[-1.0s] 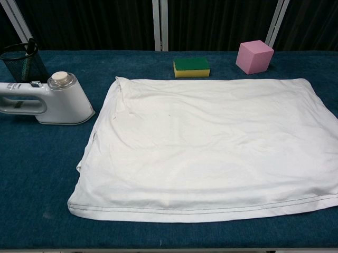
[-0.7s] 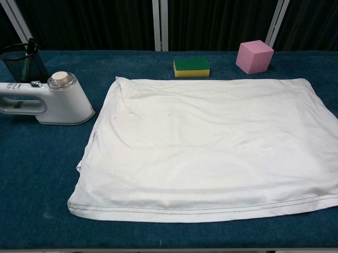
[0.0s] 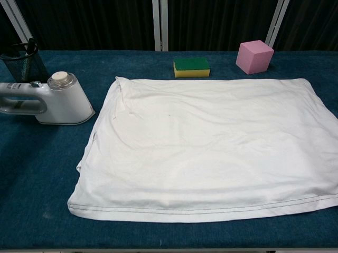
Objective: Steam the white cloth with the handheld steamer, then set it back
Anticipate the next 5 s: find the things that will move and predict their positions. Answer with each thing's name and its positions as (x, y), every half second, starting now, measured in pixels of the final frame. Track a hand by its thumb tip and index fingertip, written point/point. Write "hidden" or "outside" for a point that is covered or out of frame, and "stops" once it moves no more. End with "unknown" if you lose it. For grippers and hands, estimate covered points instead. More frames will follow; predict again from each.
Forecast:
white handheld steamer: (50, 100) (50, 100) (50, 100) (48, 102) (46, 103) (48, 100) (65, 91) (113, 100) (143, 125) (118, 110) (106, 109)
left robot hand: outside (27, 114)/(37, 85) (31, 115)/(37, 89) (36, 115)/(34, 94) (38, 113)/(30, 95) (38, 112)/(31, 92) (56, 107)/(47, 81) (107, 114)/(103, 86) (140, 132)/(141, 108) (119, 120)/(113, 96) (107, 121)/(99, 96)
right robot hand: outside outside outside outside outside outside outside (337, 158)/(306, 133) (337, 172)/(294, 147) (336, 172)/(292, 148) (335, 171)/(292, 147)

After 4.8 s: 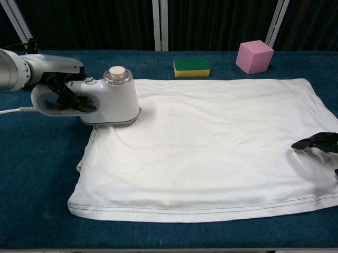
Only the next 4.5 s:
white handheld steamer: (94, 98) (125, 126) (141, 140) (100, 126) (97, 122) (121, 129) (90, 119) (38, 103) (37, 106) (39, 108)
left robot hand: (96, 109)/(86, 86) (124, 138)/(118, 112) (142, 152)/(136, 126) (104, 138)/(94, 113) (100, 135)/(91, 109) (124, 141)/(117, 116) (93, 132)/(81, 109) (43, 113)/(24, 92) (32, 122)/(18, 94) outside
right robot hand: (335, 171)/(291, 147) (336, 172)/(293, 147) (336, 171)/(293, 146) (334, 169)/(292, 144) (334, 168)/(292, 144) (334, 167)/(292, 143) (333, 163)/(292, 139) (336, 148)/(298, 125) outside outside

